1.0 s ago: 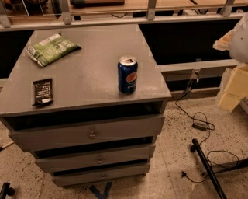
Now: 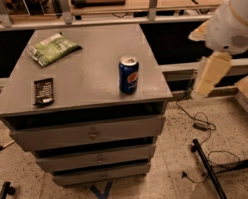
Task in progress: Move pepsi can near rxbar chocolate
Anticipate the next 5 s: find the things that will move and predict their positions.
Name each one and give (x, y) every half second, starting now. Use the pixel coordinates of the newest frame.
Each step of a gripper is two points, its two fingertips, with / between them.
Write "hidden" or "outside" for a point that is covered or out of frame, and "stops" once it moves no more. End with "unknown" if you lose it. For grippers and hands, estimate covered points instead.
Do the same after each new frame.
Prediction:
blue Pepsi can: (127, 75) (127, 74) (124, 74) (124, 74) (122, 71) (118, 64) (116, 61) (108, 53) (99, 44) (88, 47) (77, 52)
robot gripper with yellow fingers: (196, 96)/(189, 37) (156, 81)/(147, 33) (125, 79)/(115, 40) (124, 78)/(114, 44) (119, 74)/(114, 52) (115, 68)/(112, 51) (113, 64)/(110, 47) (105, 55)/(101, 38) (97, 46)/(91, 28) (86, 49)/(80, 31) (75, 54)/(69, 37)

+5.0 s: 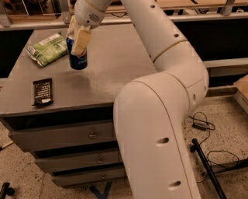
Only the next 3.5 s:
blue Pepsi can: (77, 52) (70, 58) (65, 61) (61, 62) (57, 64) stops
robot gripper with yellow fingers: (75, 54)/(69, 37) (68, 59)/(61, 42) (63, 62)/(55, 45) (58, 64)/(50, 46) (54, 66)/(45, 47) (59, 71)/(42, 36) (67, 68)/(51, 22) (74, 65)/(59, 10)

